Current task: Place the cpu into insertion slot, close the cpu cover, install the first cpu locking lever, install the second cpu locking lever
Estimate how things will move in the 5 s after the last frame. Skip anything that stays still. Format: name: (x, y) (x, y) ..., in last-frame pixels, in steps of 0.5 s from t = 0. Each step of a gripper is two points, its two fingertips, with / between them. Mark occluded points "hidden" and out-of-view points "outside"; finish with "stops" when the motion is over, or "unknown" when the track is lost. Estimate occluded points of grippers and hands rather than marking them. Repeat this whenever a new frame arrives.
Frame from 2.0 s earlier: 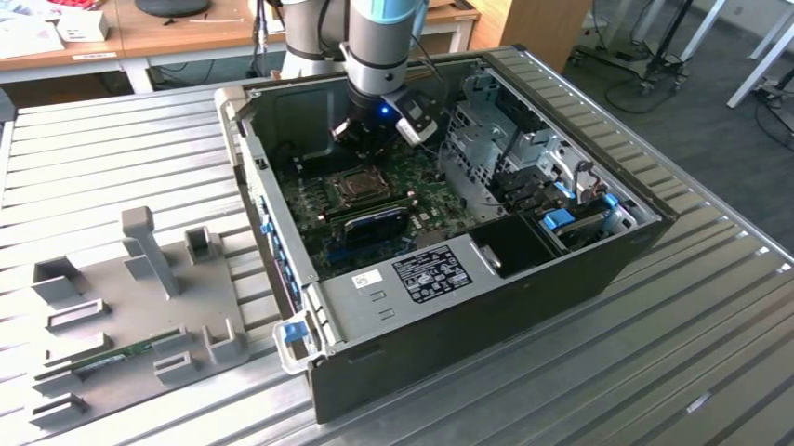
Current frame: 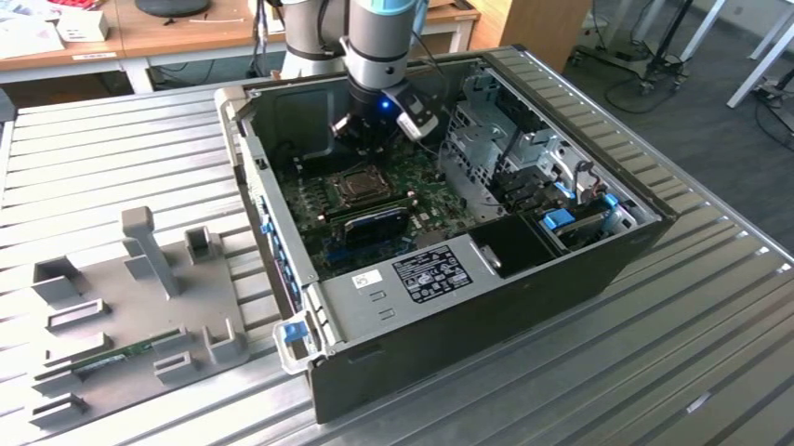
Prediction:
gripper: (369, 159)/(369, 159) (369, 157)/(369, 157) (368, 155)/(368, 155) (367, 153)/(367, 153) (367, 152)/(367, 152) (366, 150)/(366, 150) (366, 149)/(366, 149) stops

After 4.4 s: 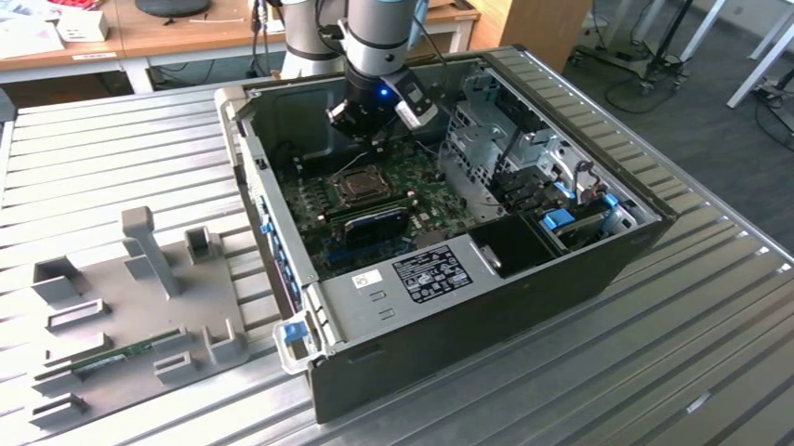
gripper: (365, 145)/(365, 145) (364, 144)/(363, 144) (357, 144)/(357, 144) (352, 145)/(351, 145) (347, 146)/(347, 146) (348, 149)/(347, 149) (348, 150)/(348, 150) (348, 152)/(348, 152) (349, 152)/(349, 153) (352, 153)/(352, 153) (355, 153)/(355, 153)

